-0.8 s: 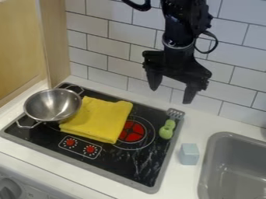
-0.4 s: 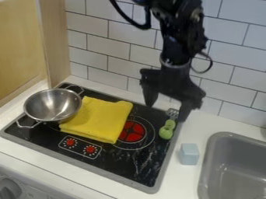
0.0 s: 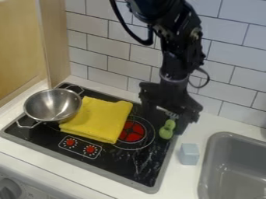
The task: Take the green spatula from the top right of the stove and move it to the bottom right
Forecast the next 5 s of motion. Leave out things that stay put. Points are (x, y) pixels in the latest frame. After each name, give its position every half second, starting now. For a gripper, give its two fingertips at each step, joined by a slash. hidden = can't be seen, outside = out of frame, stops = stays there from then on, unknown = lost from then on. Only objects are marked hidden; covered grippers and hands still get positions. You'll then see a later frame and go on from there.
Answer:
green-handled spatula: (170, 124) (170, 124) (170, 124) (168, 119) (168, 104) (190, 106) (211, 121) (210, 128) (182, 134) (156, 143) (146, 151)
black robot gripper: (147, 119)/(178, 134) (148, 130)/(177, 146) (154, 134)/(174, 144) (154, 129)/(171, 137) (155, 114)/(173, 122) (179, 120)/(200, 126) (208, 143)/(230, 144) (219, 157)/(237, 151) (196, 163)/(209, 153) (174, 171)/(184, 161) (162, 178)/(172, 166)

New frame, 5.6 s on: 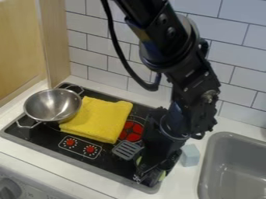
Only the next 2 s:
black robot gripper: (151, 186)/(160, 172) (149, 186)/(160, 169) (146, 184)/(161, 160) (143, 160)/(162, 134) (141, 146)/(162, 119)

